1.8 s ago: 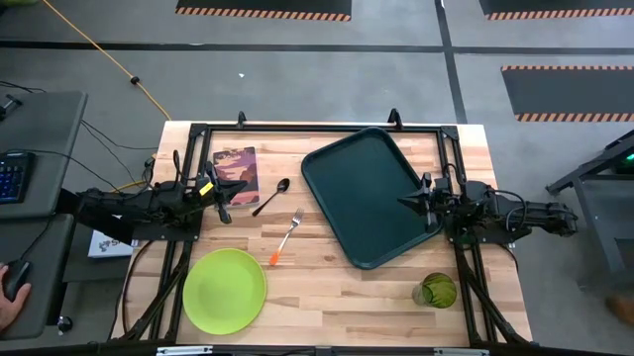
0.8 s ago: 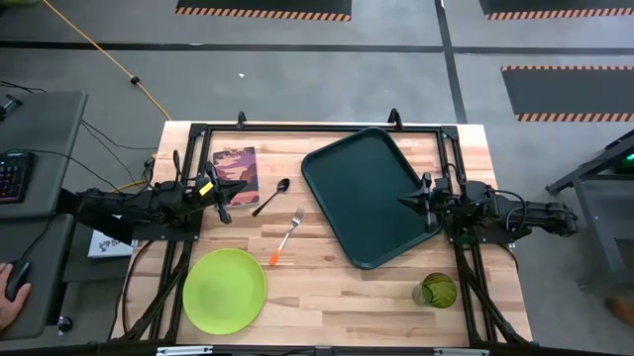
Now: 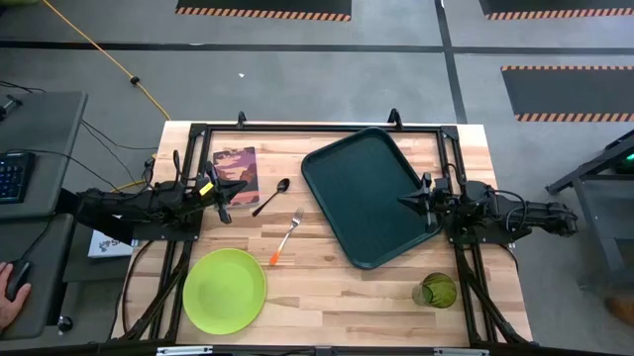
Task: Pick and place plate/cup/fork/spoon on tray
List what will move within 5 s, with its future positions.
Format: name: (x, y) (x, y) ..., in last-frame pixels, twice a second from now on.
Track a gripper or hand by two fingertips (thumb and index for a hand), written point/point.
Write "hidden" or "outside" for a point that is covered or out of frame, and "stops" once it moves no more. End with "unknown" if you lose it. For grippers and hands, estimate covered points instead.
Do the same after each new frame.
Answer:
human hand: (29, 285)/(11, 265) (29, 285)/(11, 265) (29, 285)/(10, 267) (29, 285)/(9, 266) (26, 286)/(7, 268) (15, 291)/(2, 284) outside outside outside outside outside

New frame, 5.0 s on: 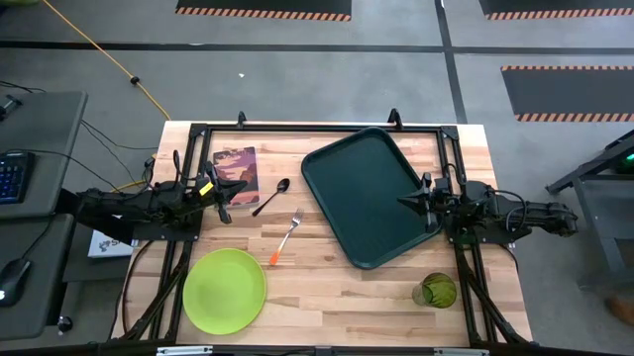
human hand: outside (20, 299)/(0, 289) (29, 291)/(9, 268) (28, 289)/(13, 267) (28, 288)/(11, 266) (29, 288)/(9, 270) (29, 288)/(11, 266) outside outside outside outside

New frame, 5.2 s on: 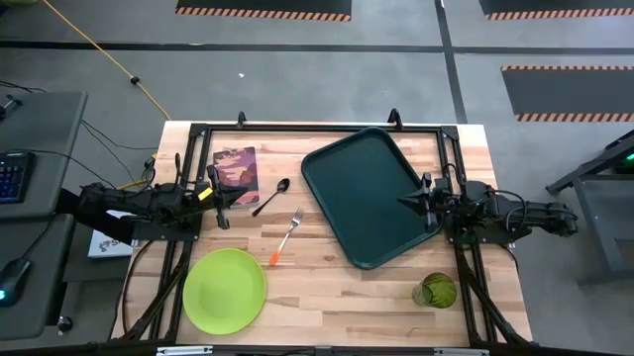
green translucent cup: (435, 291) (435, 291) (435, 291) (435, 291) (435, 291) (435, 291) (433, 292) (412, 265) (384, 207) (378, 169) (373, 138)
robot's right gripper: (398, 199)/(398, 199) (401, 193)/(401, 193) (411, 176)/(410, 174) (422, 237)/(425, 230) (439, 279)/(444, 270) (439, 284)/(445, 274) (437, 284)/(441, 278) (428, 271)/(428, 271) (393, 150)/(393, 150) (385, 125)/(386, 125) (382, 131)/(382, 131)

